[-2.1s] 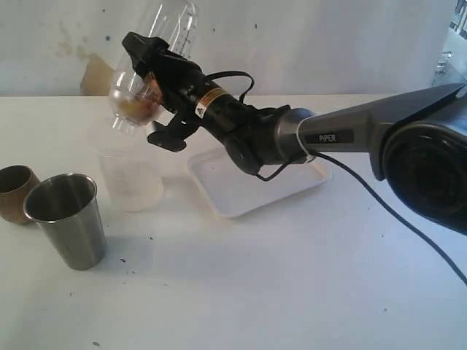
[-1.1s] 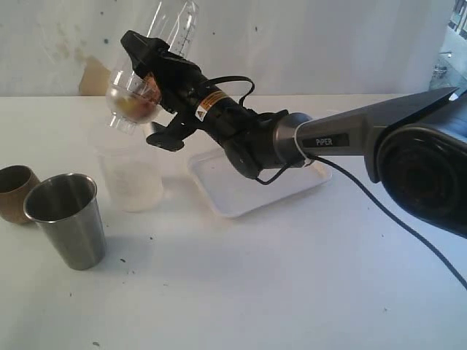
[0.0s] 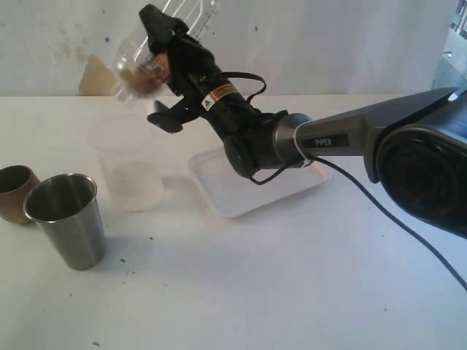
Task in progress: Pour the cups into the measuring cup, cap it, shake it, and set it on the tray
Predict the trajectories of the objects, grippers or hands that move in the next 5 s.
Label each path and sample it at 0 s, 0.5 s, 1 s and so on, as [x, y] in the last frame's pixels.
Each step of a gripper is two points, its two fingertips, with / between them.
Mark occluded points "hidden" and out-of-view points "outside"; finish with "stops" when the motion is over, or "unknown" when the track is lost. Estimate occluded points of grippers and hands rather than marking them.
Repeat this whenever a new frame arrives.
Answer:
clear shaker measuring cup with lid: [168, 39] [186, 29] [194, 25] [219, 14] [225, 13] [208, 41] [191, 70] [232, 105] [248, 120] [245, 126] [245, 127]
robot's right gripper: [172, 39]/[147, 8] [193, 26]/outside [192, 25]/outside [195, 16]/outside [196, 13]/[251, 2] [187, 47]/[236, 45] [160, 77]/[209, 71] [210, 109]/[258, 102] [224, 125]/[272, 114] [217, 132]/[263, 119] [217, 130]/[263, 119]

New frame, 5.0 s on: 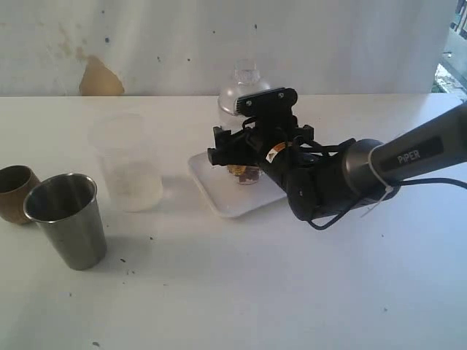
clear shaker measuring cup with lid: [244, 126] [252, 136] stops
robot's right gripper: [217, 130]/[263, 119] [217, 130]/[273, 120] [216, 101]/[275, 89] [243, 46]/[255, 44] [268, 15]/[268, 15] outside outside outside outside outside outside

